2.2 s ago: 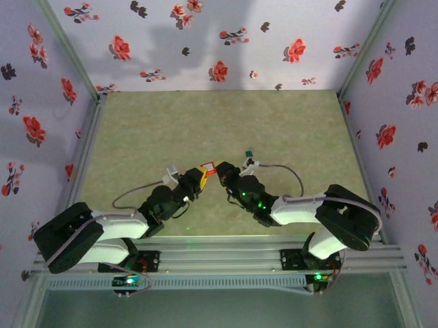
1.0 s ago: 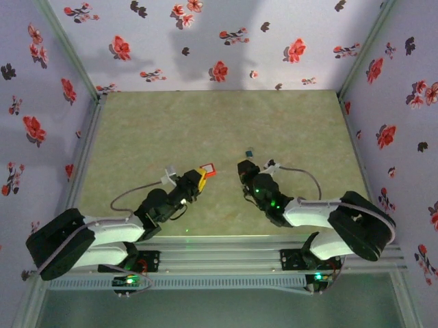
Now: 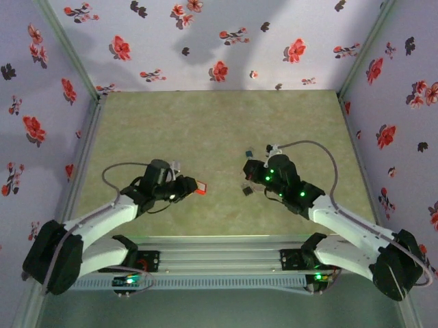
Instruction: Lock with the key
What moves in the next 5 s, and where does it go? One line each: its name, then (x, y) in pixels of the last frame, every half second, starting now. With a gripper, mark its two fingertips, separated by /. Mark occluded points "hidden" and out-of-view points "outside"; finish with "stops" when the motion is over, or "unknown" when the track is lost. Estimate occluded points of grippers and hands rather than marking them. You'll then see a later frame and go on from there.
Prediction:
red padlock: (198, 187) (196, 191) (204, 182) (210, 178) stops
robot's left gripper: (196, 188)/(198, 186) (194, 190)/(198, 188) (203, 182)/(207, 180) (208, 179)/(211, 177) (206, 180)/(212, 177) (200, 176)/(213, 171) (170, 128)/(194, 125) (139, 137)/(165, 132) (119, 135)/(147, 128) (112, 137)/(140, 128) (111, 137)/(139, 128)
robot's right gripper: (246, 163)/(246, 163) (242, 173)/(242, 173) (241, 182)/(241, 182) (241, 185)/(241, 185) (239, 188)/(239, 188) (242, 193)/(242, 193) (239, 184)/(239, 184) (231, 172)/(231, 172) (225, 172)/(225, 172) (224, 174)/(224, 174) (219, 172)/(219, 172)

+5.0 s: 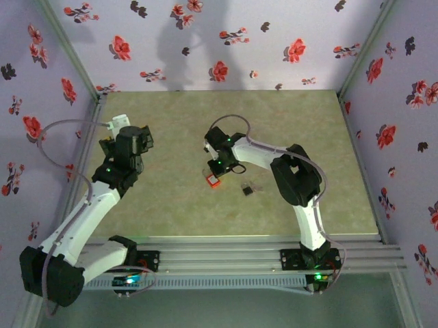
robot's left gripper: (111, 137)/(139, 128) (113, 137)/(141, 128) (113, 136)/(141, 128) (113, 136)/(142, 128) (113, 136)/(142, 128) (122, 133)/(151, 128) (137, 141)/(165, 139) (146, 145)/(174, 146) stops
robot's right gripper: (219, 172)/(219, 172) (218, 173)/(219, 172) (218, 174)/(220, 173) (218, 174)/(221, 172) (217, 165)/(224, 162) (218, 158)/(241, 150) (238, 155)/(263, 150) (245, 155)/(267, 153) (245, 155)/(259, 154) stops

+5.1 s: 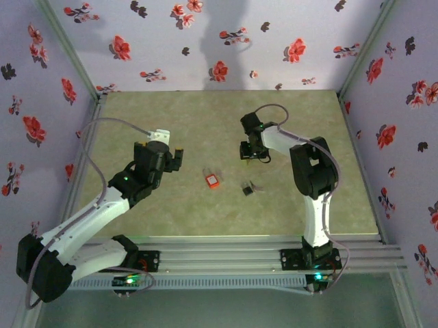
robot's right gripper: (246, 156)/(256, 156) (247, 156)/(256, 155) (247, 156)/(255, 156) (248, 156)/(255, 156) (249, 156)/(254, 156) (247, 156)/(251, 156) (241, 159)/(245, 159) (238, 162)/(242, 161) (236, 160)/(240, 160) (234, 161)/(237, 160) (231, 164)/(234, 163)

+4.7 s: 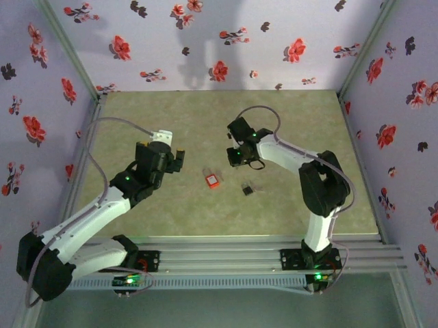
small teal padlock: hidden hidden (222, 163) (213, 169) (208, 170) (208, 173) (207, 175) (203, 176) stops
robot's left gripper: (149, 144)/(177, 149) (152, 145)/(180, 146) (176, 167)/(195, 159) (195, 161)/(206, 149) (201, 157)/(210, 146) (201, 162)/(210, 153) (203, 166)/(211, 159) (205, 167)/(212, 162) (205, 165)/(210, 163) (204, 167)/(209, 166) (203, 170)/(207, 169)
robot's right gripper: (234, 161)/(237, 161) (229, 165)/(232, 164) (224, 170)/(227, 169) (216, 174)/(218, 173) (211, 176)/(213, 175) (210, 179)/(212, 178) (210, 182)/(212, 181) (207, 184)/(208, 182) stops

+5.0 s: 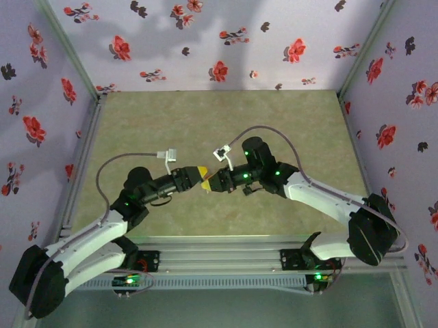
robot's left gripper: (203, 170)/(207, 169) (202, 172)/(206, 172) (199, 175)/(203, 174) (199, 176)/(202, 175) (198, 176)/(200, 175) (197, 175)/(199, 174) (197, 175)/(198, 174) (197, 175)/(198, 175) (195, 176)/(196, 175) stops

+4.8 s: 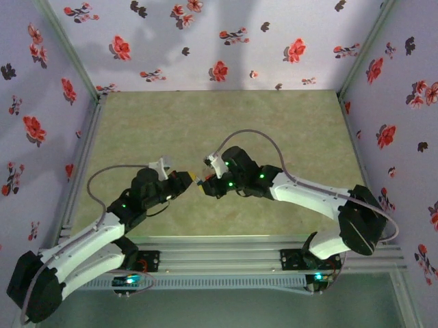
robot's right gripper: (202, 187)/(205, 185) (202, 187)/(205, 185) (203, 186)/(206, 184) (206, 187)/(208, 185) (206, 182)/(206, 182) (205, 189)/(210, 185) (205, 193)/(208, 190) (206, 190)/(209, 188) (206, 188)/(211, 183) (205, 191)/(210, 186) (207, 187)/(213, 181)

